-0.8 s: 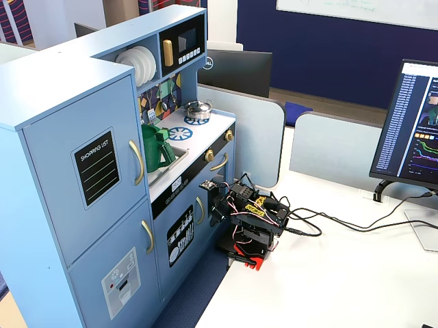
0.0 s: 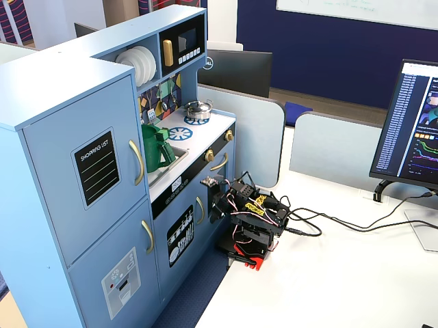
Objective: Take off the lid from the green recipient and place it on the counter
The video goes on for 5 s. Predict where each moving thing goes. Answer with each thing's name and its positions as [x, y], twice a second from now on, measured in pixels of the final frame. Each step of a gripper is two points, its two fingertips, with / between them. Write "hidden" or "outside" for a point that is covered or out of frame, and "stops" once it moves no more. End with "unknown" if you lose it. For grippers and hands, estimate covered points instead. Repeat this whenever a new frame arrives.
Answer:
green lid: [150, 133] [150, 133] [150, 133] [150, 133] [150, 133] [150, 132] [149, 131] [151, 127] [179, 107] [187, 112] [183, 126]
black robot gripper: [211, 223]/[210, 220] [192, 192]/[196, 185] [173, 162]/[182, 149] [160, 149]/[172, 134] [154, 145]/[167, 131] [152, 141]/[163, 131] [153, 139]/[159, 132] [157, 134]/[159, 130] [185, 115]/[187, 111] [192, 121]/[194, 117] [188, 133]/[190, 129]

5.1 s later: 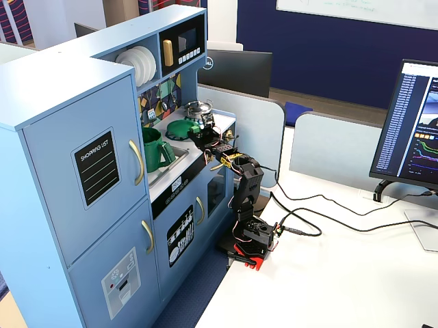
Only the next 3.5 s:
black robot gripper: [188, 135]/[189, 131] [186, 140]/[188, 137] [179, 139]/[195, 135] [198, 177]/[202, 172] [207, 210]/[207, 207] [209, 224]/[209, 222] stops

